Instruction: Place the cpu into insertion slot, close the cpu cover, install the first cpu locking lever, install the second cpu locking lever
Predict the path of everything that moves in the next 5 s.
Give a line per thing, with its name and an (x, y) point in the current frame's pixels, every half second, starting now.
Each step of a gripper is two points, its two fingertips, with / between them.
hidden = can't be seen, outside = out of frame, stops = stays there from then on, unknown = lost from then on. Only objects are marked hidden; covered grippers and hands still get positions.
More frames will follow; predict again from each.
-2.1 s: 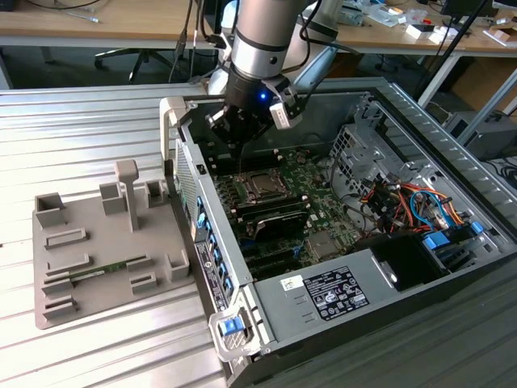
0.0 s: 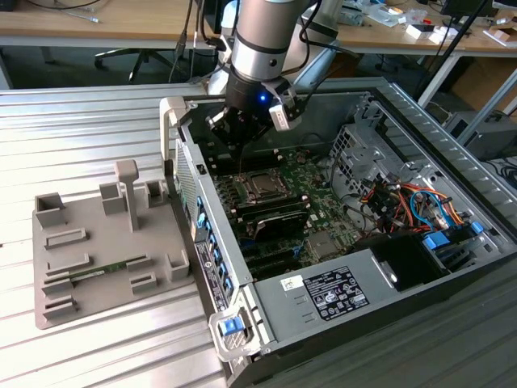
metal cpu locking lever: (241, 161) (241, 161) (241, 161) (241, 161) (241, 161) (243, 162) (247, 163) (250, 164) (253, 165) stops

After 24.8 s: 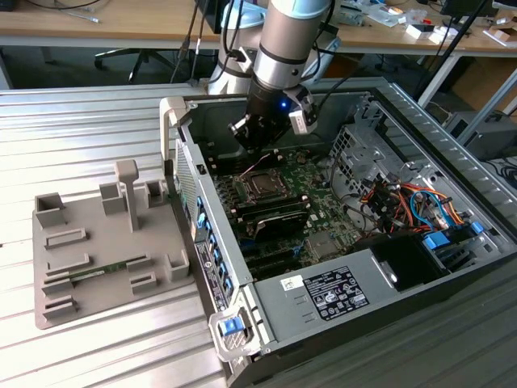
gripper: (253, 159)/(253, 159) (253, 160)/(253, 160) (257, 161)/(257, 161) (258, 163)/(258, 163) (259, 166)/(259, 166) (261, 166)/(261, 166) (262, 168)/(262, 168) (263, 169)/(263, 169) (262, 168)/(262, 168) (262, 167)/(262, 167) (264, 162)/(264, 162)

